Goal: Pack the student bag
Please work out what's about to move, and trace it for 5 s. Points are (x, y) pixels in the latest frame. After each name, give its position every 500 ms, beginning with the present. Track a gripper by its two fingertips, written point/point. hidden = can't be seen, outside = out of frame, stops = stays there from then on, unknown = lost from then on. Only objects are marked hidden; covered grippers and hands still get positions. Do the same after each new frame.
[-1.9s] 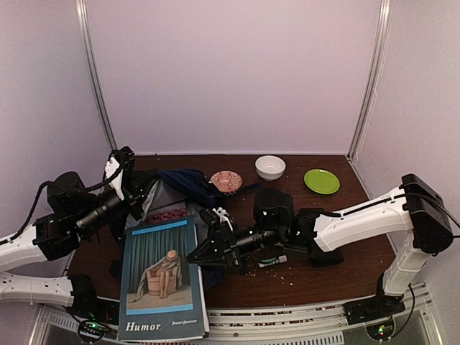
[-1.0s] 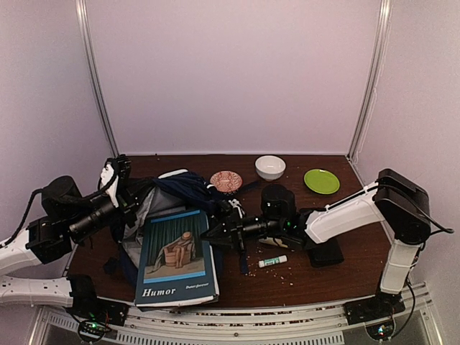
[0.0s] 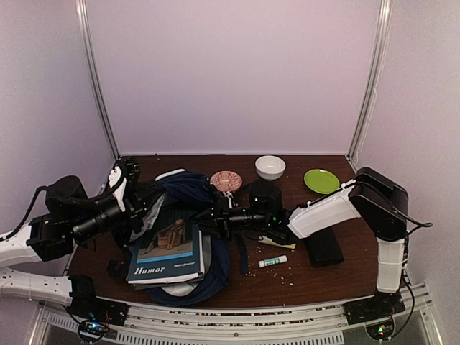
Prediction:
navy backpack: (173, 235) (175, 236) (182, 229) (187, 225) (191, 225) (190, 225) (186, 228) stops
teal Humor book: (168, 241) (174, 247) (186, 237) (196, 231) (200, 231) (196, 222) (185, 217) (177, 212) (174, 211) (177, 214) (180, 214)
book with pink floral cover: (166, 247) (171, 251) (183, 242) (192, 237) (197, 238) (192, 229) (183, 224) (176, 221) stops
left gripper: (163, 186)/(164, 190) (167, 187)/(167, 190) (177, 168)/(178, 172) (187, 157)/(187, 160) (194, 157)/(195, 160) (192, 160)/(193, 164) (190, 169)/(191, 172) (184, 172)/(184, 175) (182, 171)/(183, 175) (188, 169)/(189, 172) (191, 171)/(192, 174)
right gripper: (189, 218)/(193, 224) (208, 213)/(211, 229) (220, 228)/(225, 241) (227, 240)/(234, 250) (226, 244)/(234, 254) (224, 222)/(232, 230) (209, 219)/(216, 227) (197, 208)/(205, 219) (191, 208)/(200, 219) (196, 217)/(204, 226) (198, 220)/(206, 229)

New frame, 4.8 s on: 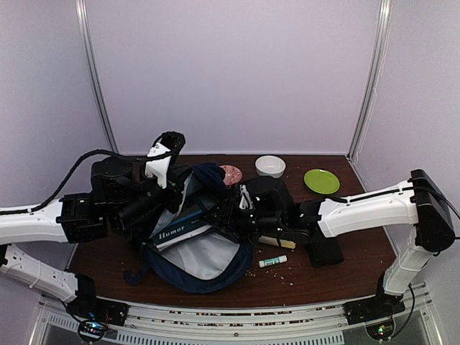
navy backpack: (188, 229) (188, 230) (187, 229) (184, 228) (182, 226) (181, 224) (182, 226) (184, 231) (184, 233) (179, 226) (172, 222)
teal Humor book: (180, 214) (180, 215) (174, 212) (167, 209) (164, 208) (163, 207) (166, 207) (170, 212) (172, 215) (165, 212) (155, 209)
book with pink floral cover: (177, 221) (176, 221) (173, 220) (167, 220) (165, 219) (165, 217) (169, 218) (171, 221) (173, 223) (167, 220) (157, 217)
left gripper: (190, 170)/(191, 173) (192, 172)/(193, 176) (196, 178)/(197, 182) (192, 183)/(193, 187) (184, 176)/(185, 179) (179, 164)/(180, 167) (181, 164)/(182, 168) (194, 177)/(195, 181) (204, 186)/(205, 190) (183, 185)/(184, 188) (166, 184)/(167, 187)
right gripper: (201, 217)/(208, 227) (194, 225)/(201, 232) (187, 221)/(195, 229) (182, 216)/(190, 226) (176, 213)/(187, 225) (187, 212)/(198, 225) (226, 219)/(229, 231) (234, 226)/(233, 243) (234, 243)/(235, 248) (231, 242)/(235, 246) (218, 237)/(222, 240)

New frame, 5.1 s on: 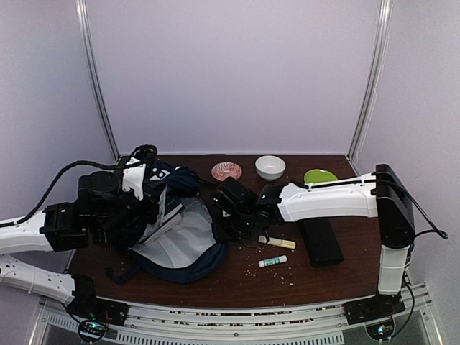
black pencil case: (320, 236) (320, 236) (318, 236) (314, 234) (308, 232) (308, 232) (305, 230) (301, 227) (303, 226) (302, 231) (235, 245)
yellow highlighter: (277, 242) (277, 242) (277, 242) (275, 242) (269, 240) (269, 240) (267, 239) (264, 239) (264, 239) (264, 239) hidden
left gripper: (165, 184)/(165, 188) (160, 187)/(161, 190) (164, 191)/(165, 194) (167, 194)/(168, 198) (168, 195)/(169, 198) (167, 196)/(168, 200) (165, 197)/(166, 201) (165, 198)/(165, 201) (167, 197)/(167, 201) (170, 195)/(170, 199) (176, 189)/(177, 192)
right gripper: (216, 238)/(220, 240) (274, 189)/(276, 202) (299, 214)/(302, 228) (315, 236)/(321, 250) (309, 230)/(318, 246) (308, 222)/(318, 235) (308, 218)/(316, 228) (311, 217)/(316, 225) (317, 215)/(320, 222) (315, 219)/(318, 224) (246, 232)/(249, 237)

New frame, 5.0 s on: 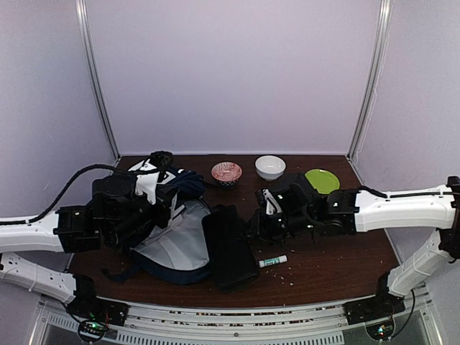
teal Humor book: (155, 213) (154, 213) (152, 215) (151, 216) stops
book with pink floral cover: (156, 221) (154, 221) (152, 223) (151, 224) hidden hidden hidden hidden hidden (149, 226) (149, 227)
black pencil case: (229, 247) (202, 236) (193, 240) (197, 247) (188, 244) (170, 238) (162, 225) (161, 227) (166, 237) stops
left gripper: (177, 188)/(178, 192) (168, 188)/(169, 191) (165, 190)/(165, 194) (162, 191)/(163, 195) (159, 193)/(160, 196) (159, 198)/(160, 201) (158, 200)/(159, 203) (160, 198)/(161, 202) (165, 194)/(165, 197) (168, 192)/(169, 195) (170, 192)/(171, 196)
right gripper: (240, 233)/(243, 238) (212, 223)/(216, 228) (203, 226)/(207, 231) (204, 233)/(208, 237) (193, 227)/(197, 232) (175, 218)/(178, 223) (168, 210)/(171, 215) (170, 205)/(175, 213) (174, 214)/(182, 226) (171, 233)/(181, 245) (171, 245)/(178, 254)

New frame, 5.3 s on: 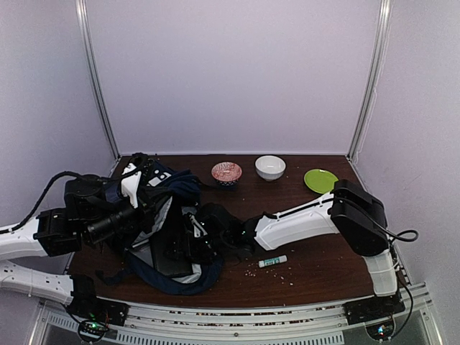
black pencil case: (170, 238) (170, 237) (183, 232) (196, 227) (205, 229) (210, 228) (211, 228) (200, 229) (188, 225) (176, 210) hidden
left gripper: (170, 193)/(171, 196) (165, 190)/(166, 194) (166, 184)/(166, 188) (173, 176)/(174, 180) (173, 176)/(174, 180) (172, 182)/(173, 186) (171, 184)/(171, 187) (165, 177)/(166, 181) (169, 184)/(170, 187) (172, 193)/(173, 196) (175, 196)/(176, 199)
right gripper: (167, 251)/(172, 257) (172, 248)/(176, 253) (187, 240)/(191, 245) (201, 235)/(204, 239) (211, 236)/(214, 241) (216, 237)/(220, 242) (218, 242)/(223, 247) (215, 243)/(221, 248) (196, 234)/(202, 239) (177, 218)/(181, 223) (167, 213)/(171, 218)

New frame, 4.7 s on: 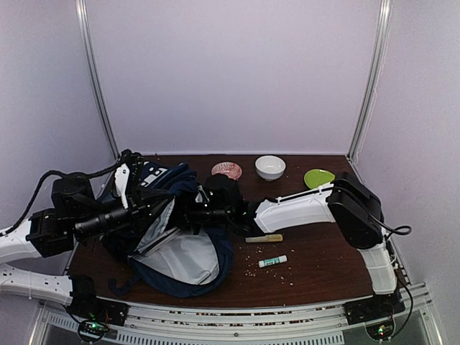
left gripper: (173, 196)/(174, 199) (176, 196)/(177, 200) (180, 197)/(180, 200) (183, 189)/(183, 192) (174, 183)/(175, 187) (166, 178)/(166, 181) (171, 178)/(172, 182) (179, 179)/(179, 183) (165, 176)/(165, 180) (159, 182)/(160, 185) (176, 204)/(176, 208)
right gripper: (171, 213)/(175, 218) (164, 212)/(169, 217) (157, 210)/(162, 216) (164, 209)/(168, 215) (172, 203)/(177, 212) (179, 197)/(186, 209) (177, 205)/(185, 216) (164, 205)/(172, 215) (174, 187)/(182, 202) (211, 189)/(220, 205) (274, 229)/(280, 241)

